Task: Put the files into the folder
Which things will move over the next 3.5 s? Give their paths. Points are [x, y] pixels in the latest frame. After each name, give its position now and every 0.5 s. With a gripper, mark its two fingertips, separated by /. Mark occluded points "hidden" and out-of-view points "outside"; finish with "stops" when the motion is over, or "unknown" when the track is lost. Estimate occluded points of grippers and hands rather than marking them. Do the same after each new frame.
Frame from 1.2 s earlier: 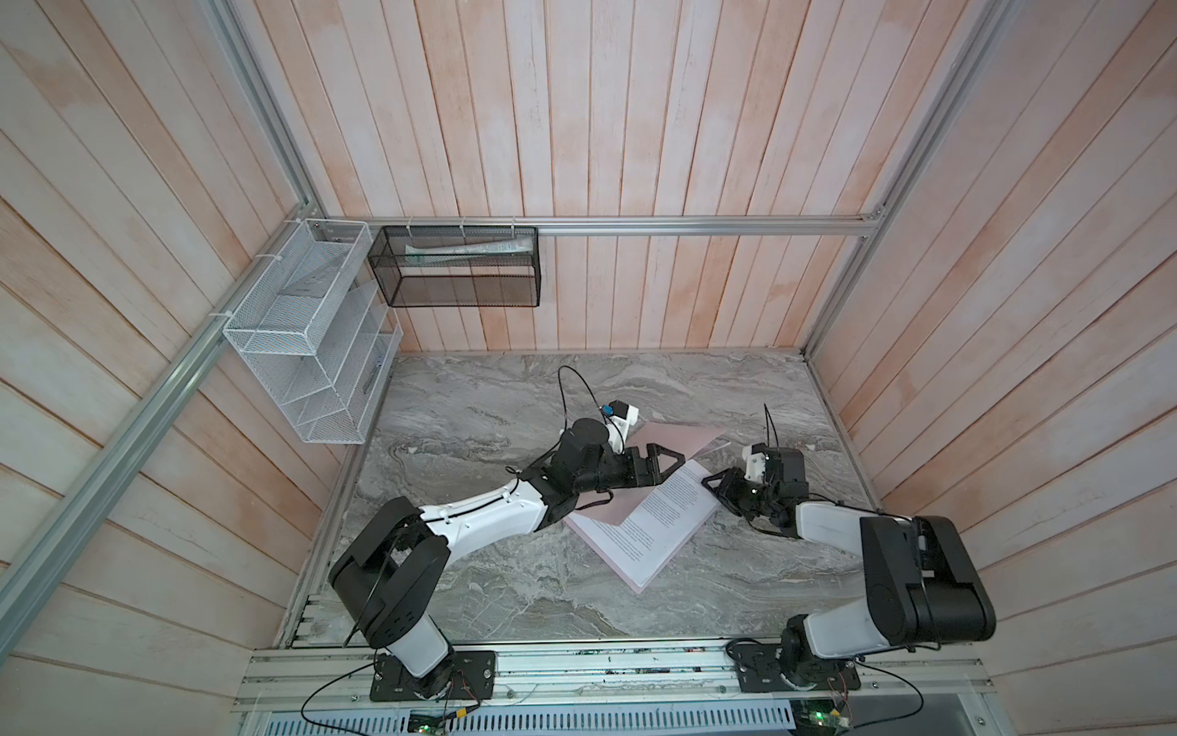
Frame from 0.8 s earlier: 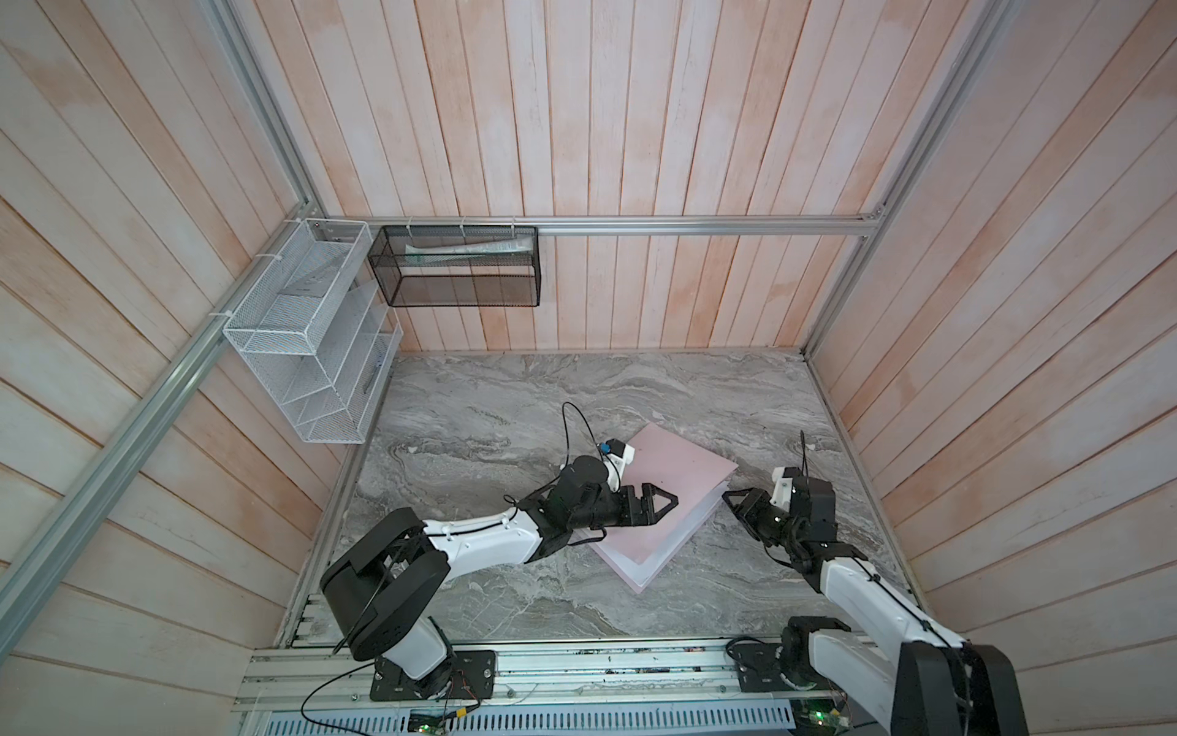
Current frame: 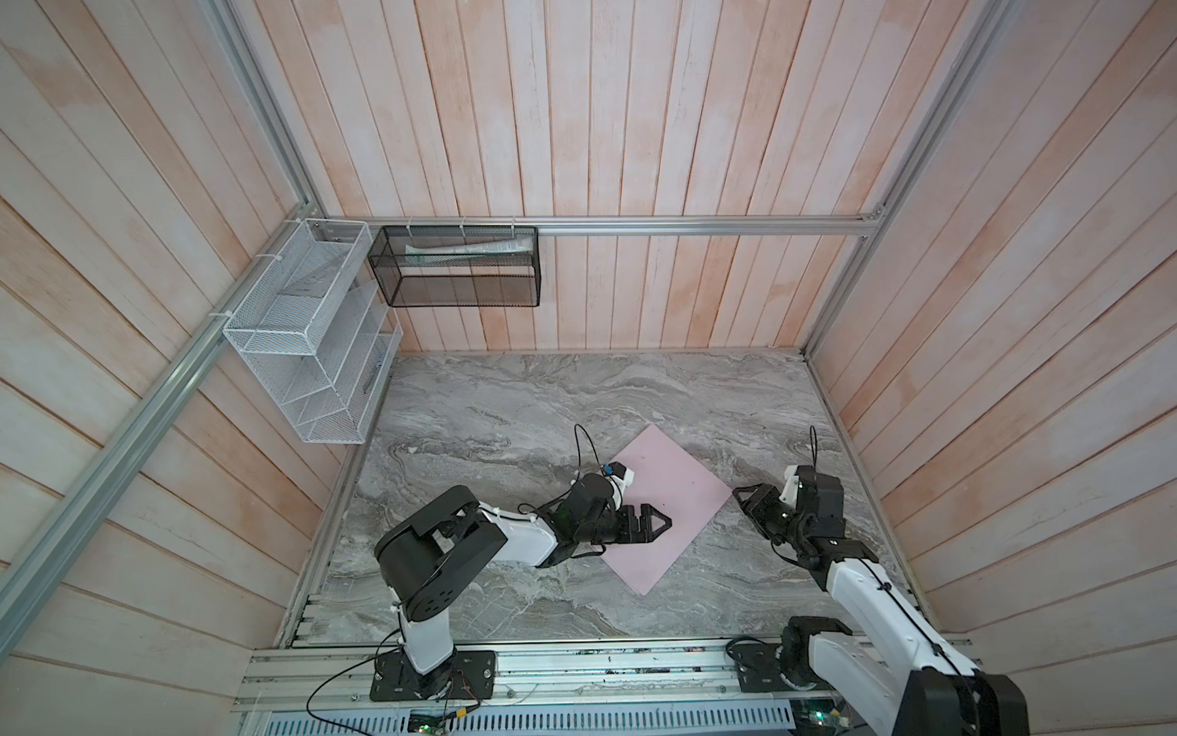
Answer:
pink folder: [647, 504] [645, 504] [629, 489] [614, 484] stops
robot's left gripper: [639, 526]/[671, 523] [644, 523]/[674, 521] [641, 514]/[671, 512] [639, 500]/[668, 497] [600, 460]/[634, 459] [488, 444]/[538, 450] [414, 468]/[459, 457] [419, 450]/[464, 442]
robot's right gripper: [736, 491]/[746, 504] [717, 495]/[726, 507] [673, 448]/[682, 456] [644, 424]/[654, 429] [659, 402]/[681, 409] [666, 415]/[703, 420] [688, 434]/[729, 432] [767, 454]/[814, 465]

